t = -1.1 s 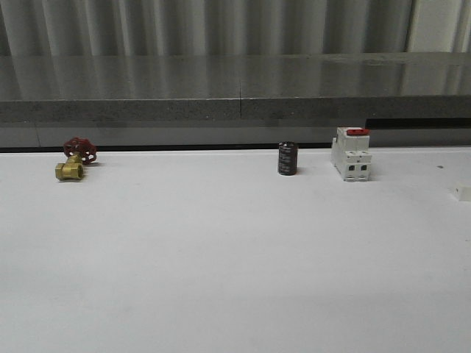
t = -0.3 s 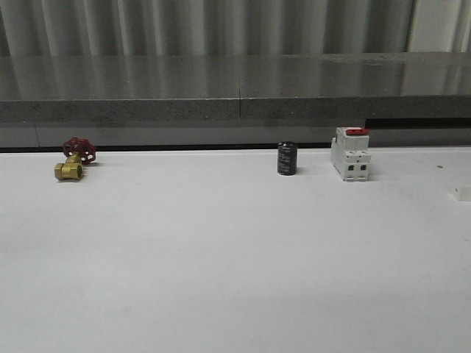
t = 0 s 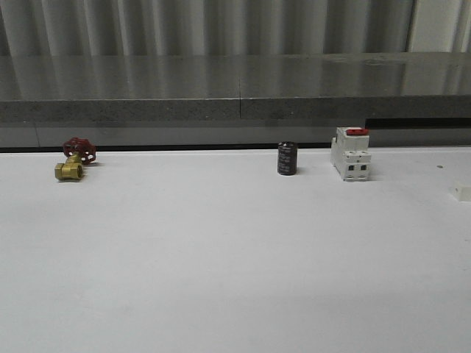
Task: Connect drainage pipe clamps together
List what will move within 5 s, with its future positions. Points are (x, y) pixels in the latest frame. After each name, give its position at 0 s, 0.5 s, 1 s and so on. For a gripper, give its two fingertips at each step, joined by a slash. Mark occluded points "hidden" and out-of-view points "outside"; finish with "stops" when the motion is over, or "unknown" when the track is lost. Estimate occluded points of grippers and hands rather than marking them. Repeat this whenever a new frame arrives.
white half-ring pipe clamp: hidden hidden hidden hidden hidden hidden hidden hidden (45, 166) (105, 185) (164, 204)
robot's left gripper: outside outside outside outside outside outside outside outside outside (116, 195)/(128, 193) (138, 212)/(150, 210)

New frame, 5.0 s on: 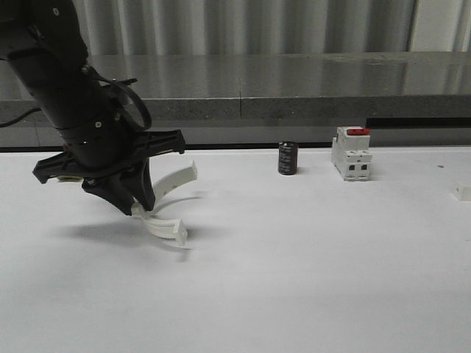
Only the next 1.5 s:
white half-ring pipe clamp: (165, 204) (165, 213) (166, 219) (166, 219)
robot's left gripper: (138, 212)/(150, 210) (138, 219)/(150, 216) (134, 212)/(166, 205) (103, 141)/(140, 136)

